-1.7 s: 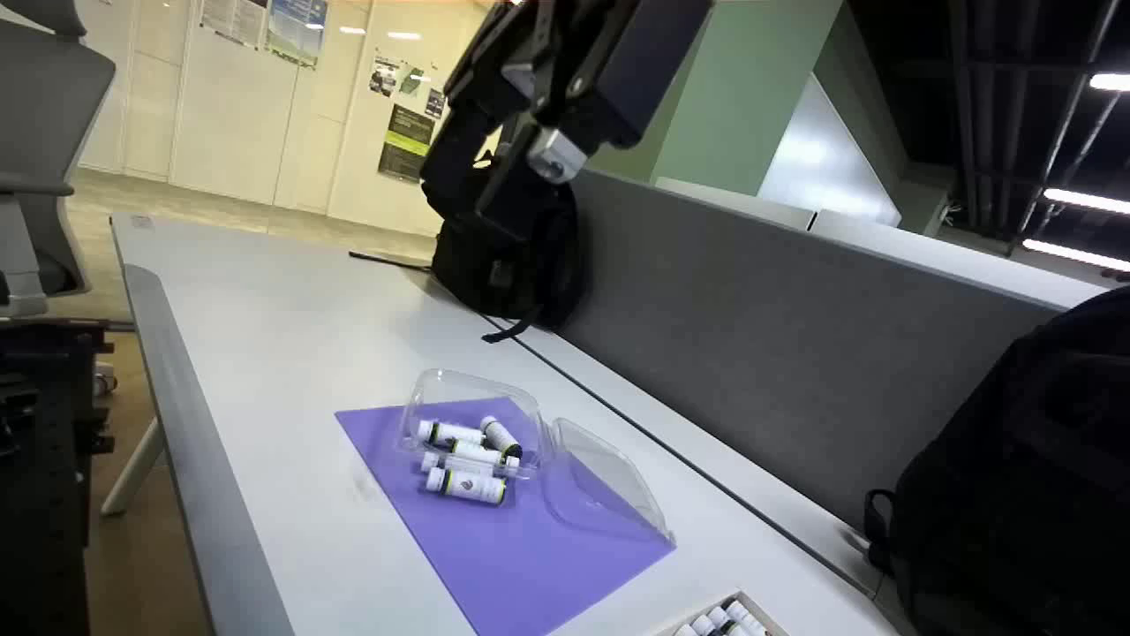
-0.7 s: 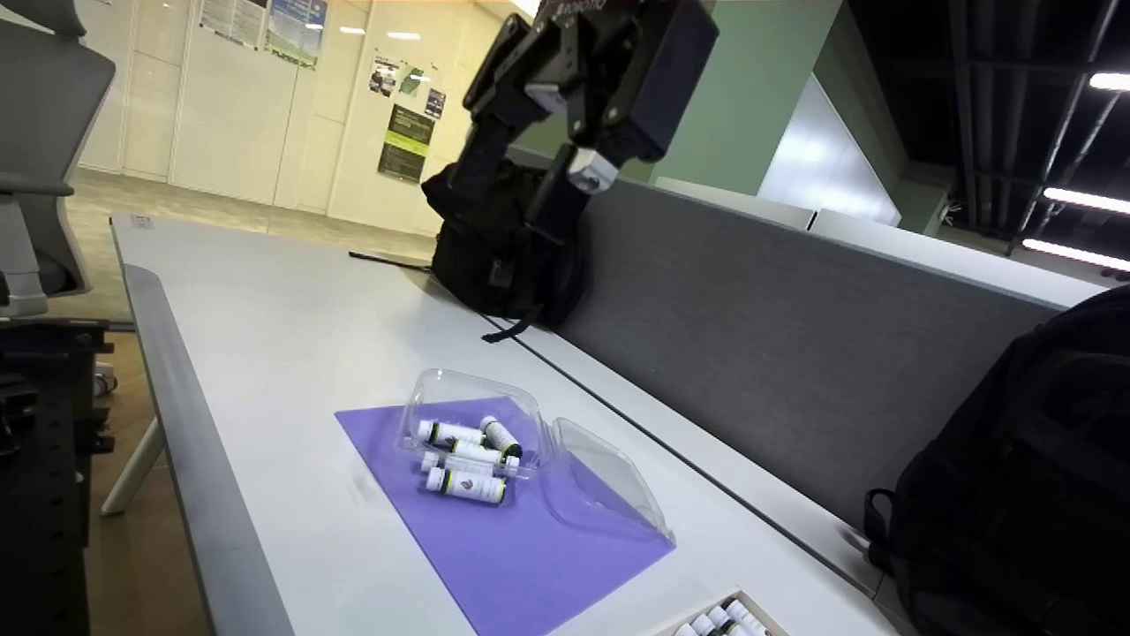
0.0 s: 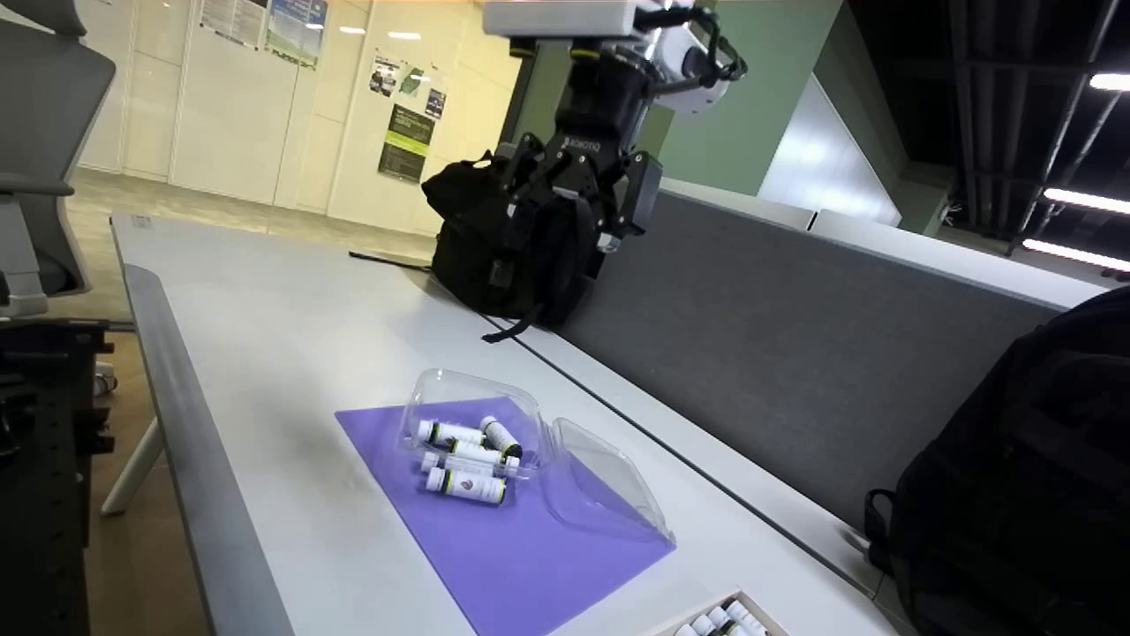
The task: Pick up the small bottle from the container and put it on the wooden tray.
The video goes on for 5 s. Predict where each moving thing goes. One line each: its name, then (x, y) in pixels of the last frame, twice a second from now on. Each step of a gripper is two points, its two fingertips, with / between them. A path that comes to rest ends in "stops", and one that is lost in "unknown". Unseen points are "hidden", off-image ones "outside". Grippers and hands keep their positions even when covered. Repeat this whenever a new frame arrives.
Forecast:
gripper: (585, 276)/(517, 249) (529, 328)/(498, 295) (529, 332)/(500, 300) (517, 344)/(494, 311) (464, 402)/(458, 367) (452, 412)/(450, 378) (450, 414)/(448, 380) (448, 401)/(443, 369) (483, 428)/(471, 395) (464, 441)/(452, 407) (458, 442)/(446, 409)

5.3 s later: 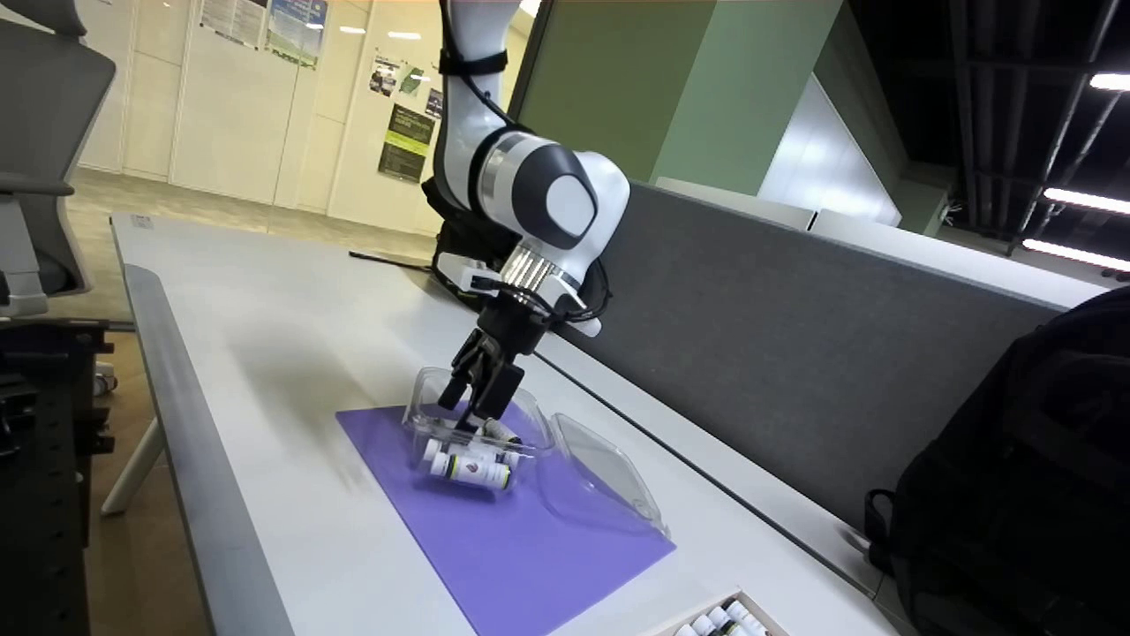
small white bottle with green-black label: (448, 431) (454, 426) (461, 431) (461, 433) (461, 433) (458, 428) (455, 422) (461, 433) (467, 430) (513, 395) (560, 360)
gripper: (460, 440)/(446, 408) (456, 438)/(447, 418) (452, 433)/(448, 424) (455, 407)/(455, 405) (468, 415)/(459, 397) (491, 433)/(470, 400) (478, 445)/(457, 411) (465, 444)/(454, 426) (459, 441)/(453, 431) (483, 394)/(476, 385) (555, 368)/(550, 358)

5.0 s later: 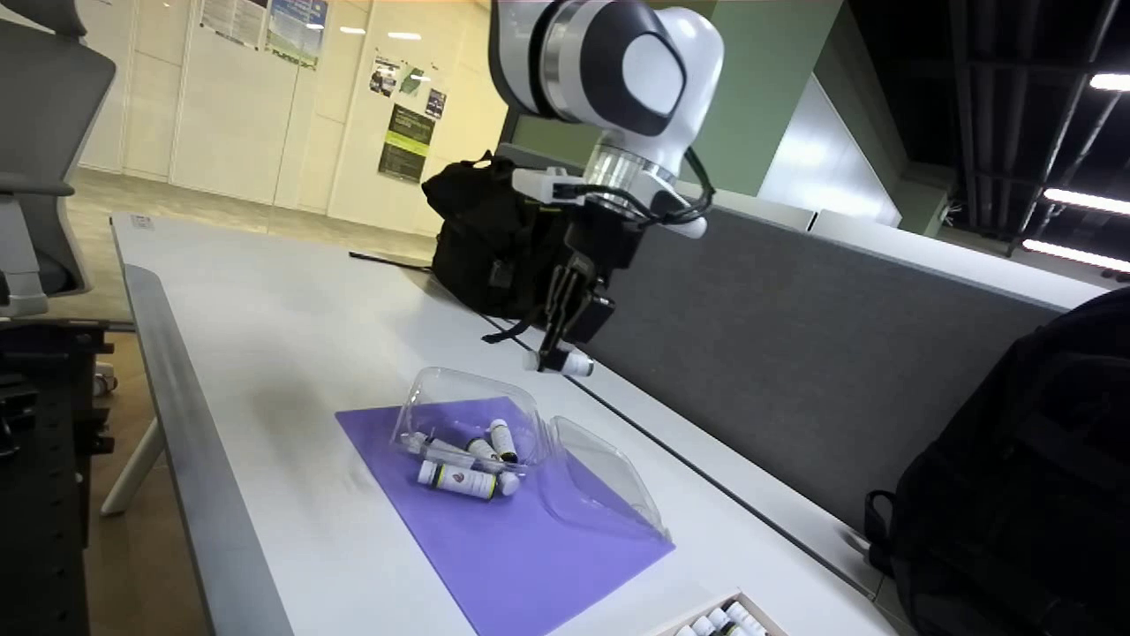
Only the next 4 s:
small white bottle with green-black label: (560, 360) (634, 446) (678, 523) (678, 526) (678, 553) (667, 617) hidden hidden hidden
gripper: (555, 368)/(550, 358) (644, 457)/(644, 440) (656, 528)/(669, 508) (655, 528)/(669, 507) (657, 543)/(675, 526) (634, 623)/(656, 608) outside outside outside

